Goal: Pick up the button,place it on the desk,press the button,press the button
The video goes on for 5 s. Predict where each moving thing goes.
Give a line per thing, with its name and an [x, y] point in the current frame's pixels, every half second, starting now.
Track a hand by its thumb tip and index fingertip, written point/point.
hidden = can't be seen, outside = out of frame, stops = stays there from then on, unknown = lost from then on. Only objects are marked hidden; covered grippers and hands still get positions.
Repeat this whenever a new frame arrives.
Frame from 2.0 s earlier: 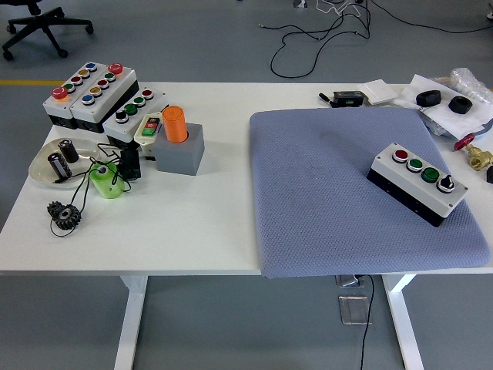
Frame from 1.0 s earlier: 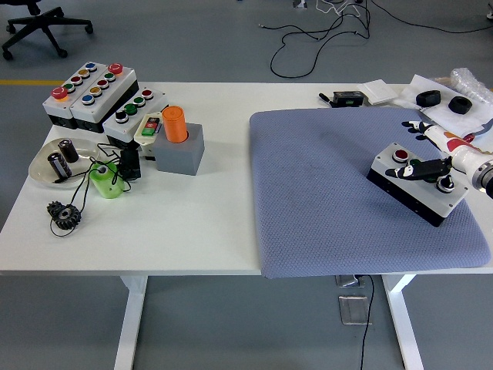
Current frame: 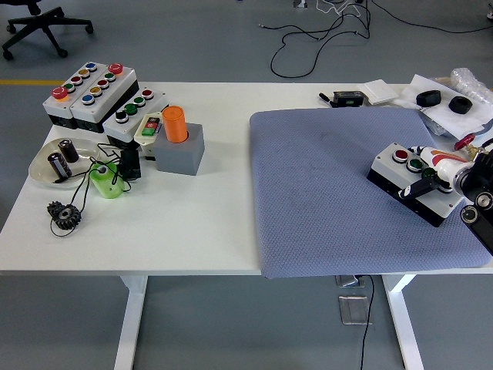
white and black push-button box: [417, 184] [423, 183] [428, 173] [379, 179] [355, 200] [357, 203] [357, 205] [356, 205] [348, 203] stops
five-fingered robot hand: [400, 194]/[409, 150] [407, 194]/[421, 153] [414, 187]/[428, 142] [366, 200]/[367, 149] [347, 222]/[334, 173] [353, 223]/[334, 177] [357, 225]/[334, 180] [360, 224]/[332, 181] [352, 219]/[324, 170] [355, 211]/[328, 157] [362, 186]/[343, 130]

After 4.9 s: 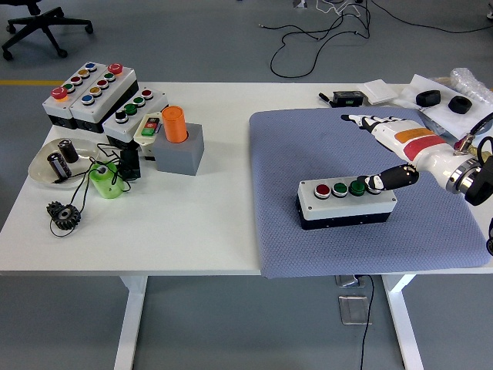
five-fingered robot hand: [358, 180]/[342, 117] [377, 212]/[348, 179] [371, 213]/[342, 184] [366, 215]/[339, 187] [362, 211]/[335, 183] [355, 210]/[327, 183] [348, 218]/[320, 190] [355, 202]/[328, 171] [377, 145]/[369, 104] [428, 99]/[438, 53] [481, 90]/[469, 59]

